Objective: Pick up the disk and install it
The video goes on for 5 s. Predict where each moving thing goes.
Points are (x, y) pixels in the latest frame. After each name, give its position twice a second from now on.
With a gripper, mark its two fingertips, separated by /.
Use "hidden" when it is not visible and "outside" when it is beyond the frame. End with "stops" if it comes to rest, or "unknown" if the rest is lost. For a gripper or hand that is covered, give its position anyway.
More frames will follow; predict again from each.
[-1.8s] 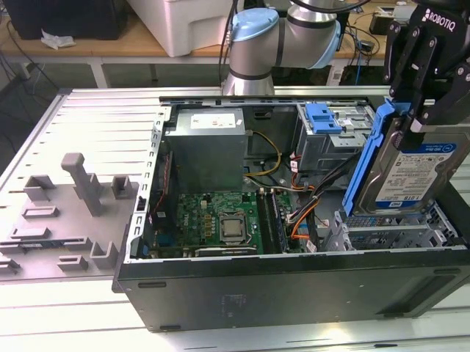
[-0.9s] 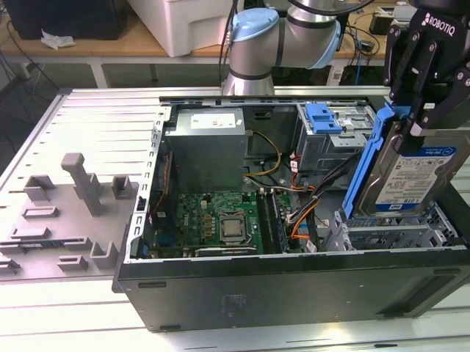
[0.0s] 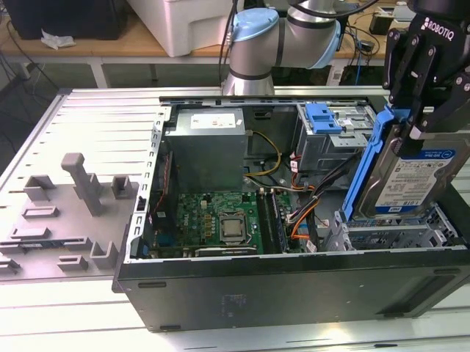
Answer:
hard disk in blue caddy: (407, 172) (406, 173) (405, 174) (405, 174) (405, 176) (404, 177) (404, 178) (403, 179) stops
gripper: (393, 135)/(405, 150) (392, 136)/(404, 150) (392, 136)/(403, 151) (391, 138)/(403, 153) (391, 139)/(402, 154) (390, 140)/(402, 155) (390, 140)/(402, 155) (390, 142)/(401, 156) (389, 142)/(401, 157) stops

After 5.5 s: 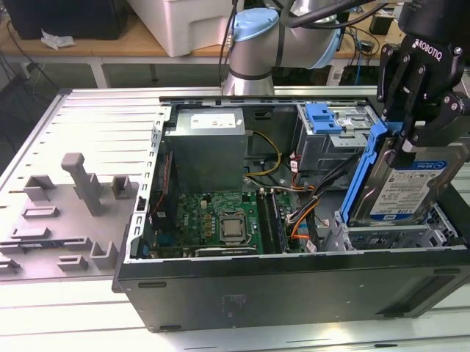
hard disk in blue caddy: (401, 183) (401, 182) (402, 181) (401, 182) (401, 183) (400, 183) (397, 190) (380, 222) (373, 235) (370, 241) (370, 241)

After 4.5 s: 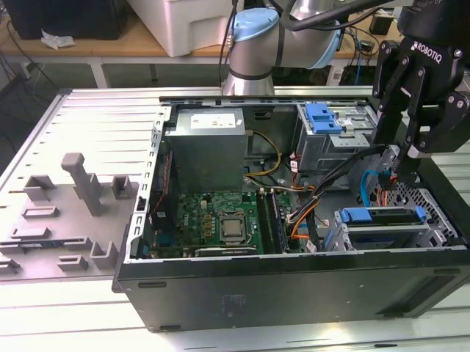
gripper: (384, 141)/(404, 166) (384, 141)/(404, 166) (384, 141)/(404, 166) (384, 141)/(403, 166) (387, 141)/(407, 166) (392, 140)/(410, 166) (396, 138)/(413, 162) (400, 135)/(417, 159) (412, 133)/(428, 156) (412, 130)/(428, 151) (416, 131)/(433, 151)

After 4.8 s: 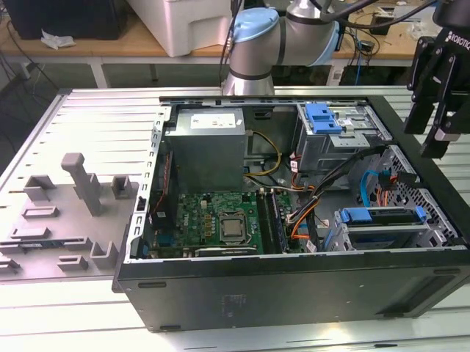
gripper: (414, 131)/(431, 152) (417, 130)/(433, 150) (416, 131)/(434, 148) (415, 131)/(432, 148) (414, 134)/(431, 150) (413, 137)/(429, 154) (410, 141)/(425, 157) (407, 143)/(420, 159) (408, 147)/(421, 163) (407, 152)/(422, 168) (405, 155)/(420, 170)

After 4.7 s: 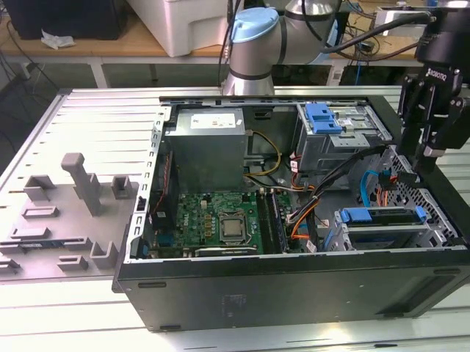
gripper: (407, 153)/(423, 168) (402, 158)/(415, 173) (400, 163)/(412, 176) stops

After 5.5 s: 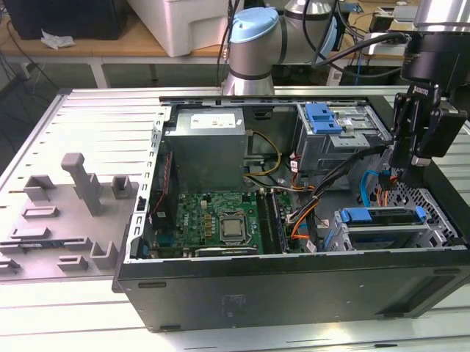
gripper: (400, 165)/(412, 177) (400, 165)/(412, 177) (400, 165)/(412, 177) (403, 170)/(408, 175) (404, 172)/(406, 174) (403, 172)/(405, 174) (403, 171)/(405, 173) (404, 168)/(406, 170) (403, 168)/(405, 170) stops

